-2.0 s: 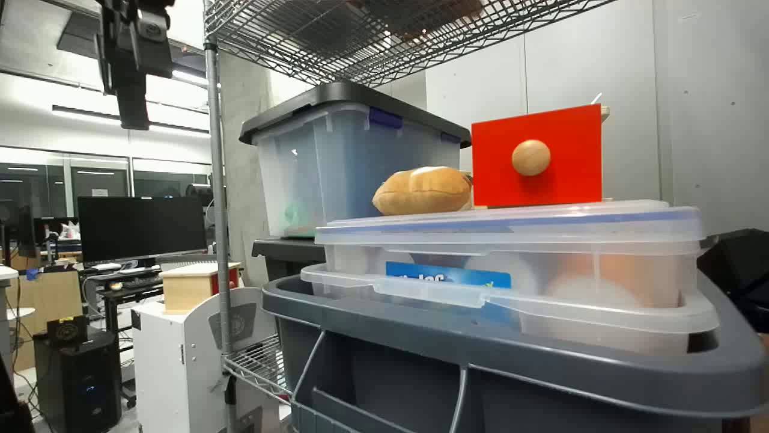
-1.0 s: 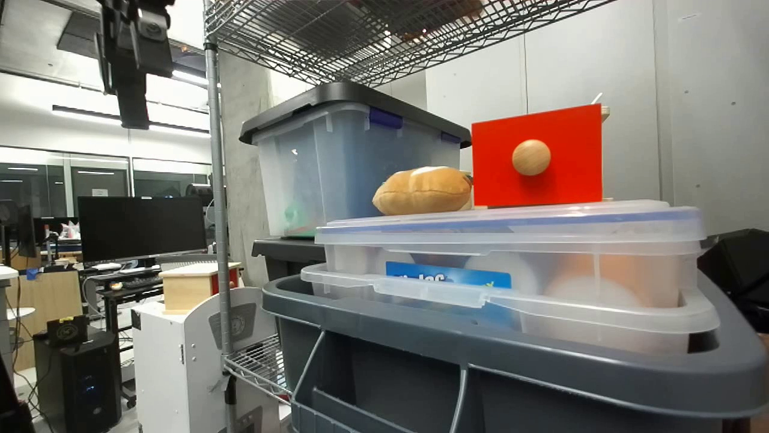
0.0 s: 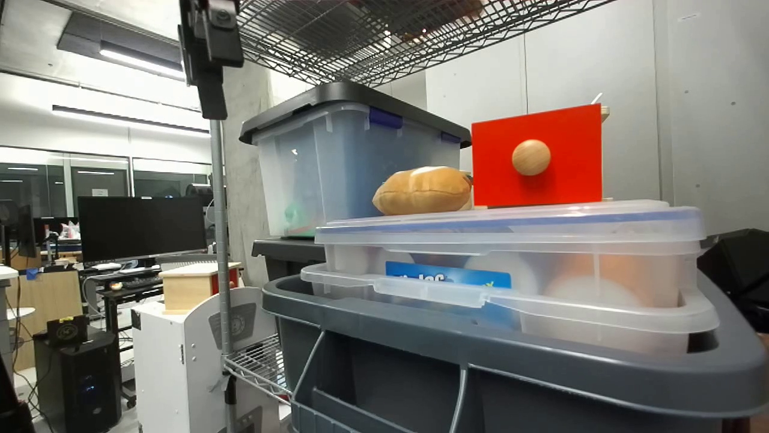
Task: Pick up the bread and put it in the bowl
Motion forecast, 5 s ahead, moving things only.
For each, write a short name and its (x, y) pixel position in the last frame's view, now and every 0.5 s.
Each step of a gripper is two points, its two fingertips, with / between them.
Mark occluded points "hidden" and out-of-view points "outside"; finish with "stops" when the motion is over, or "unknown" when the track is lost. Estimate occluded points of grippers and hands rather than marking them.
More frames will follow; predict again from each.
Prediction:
plush bread loaf: (423, 191) (423, 191) (423, 191) (423, 191) (423, 191) (424, 192) (426, 194) (427, 193) (421, 189) (417, 179) (411, 156)
gripper: (231, 65)/(218, 116) (323, 105)/(288, 138) (361, 121)/(317, 145) (393, 122)/(344, 144) (409, 142)/(358, 160) (429, 163)/(376, 178) (438, 180)/(384, 192) (429, 180)/(400, 187) (414, 183)/(408, 184) (411, 170)/(406, 171) (404, 142)/(399, 144)

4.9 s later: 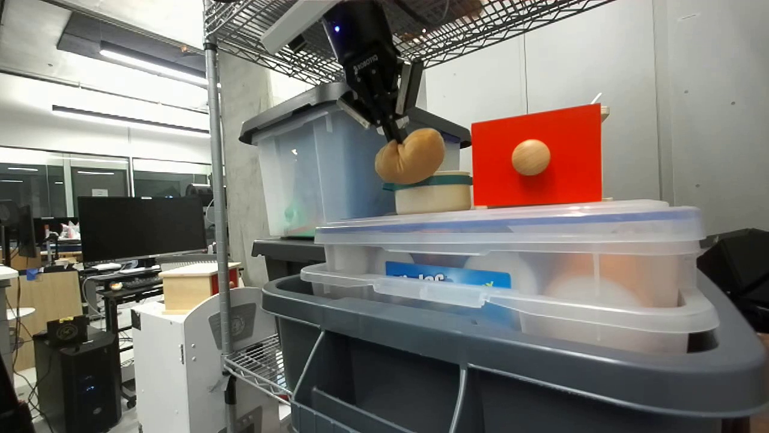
plush bread loaf: (411, 159) (412, 138) (434, 153) (437, 142) (440, 136) (442, 154) (444, 160) (436, 162) stops
gripper: (404, 147)/(400, 149) (405, 126)/(400, 128) (426, 142)/(421, 144) (436, 137)/(431, 139) (435, 125)/(429, 128) (435, 144)/(431, 146) (445, 135)/(426, 142) (450, 109)/(410, 127) (447, 86)/(405, 108) (445, 88)/(403, 110) (425, 82)/(383, 107)

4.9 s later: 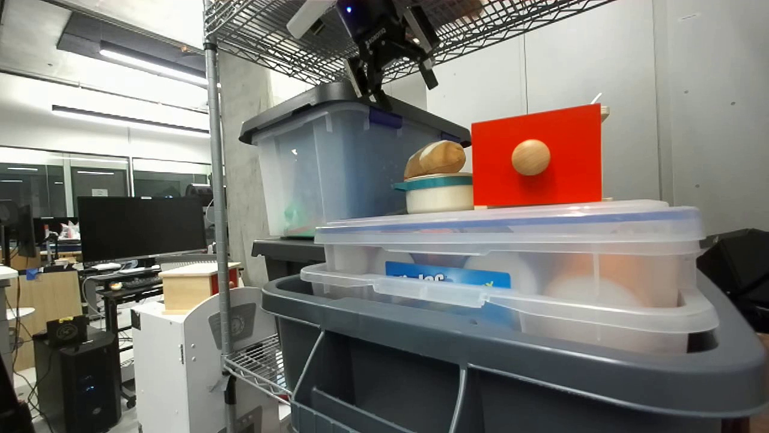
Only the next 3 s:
gripper: (433, 87)/(391, 111) (393, 63)/(352, 93) (348, 31)/(312, 73) (325, 40)/(297, 89) (317, 75)/(289, 108) (316, 89)/(278, 113) (309, 94)/(265, 118)

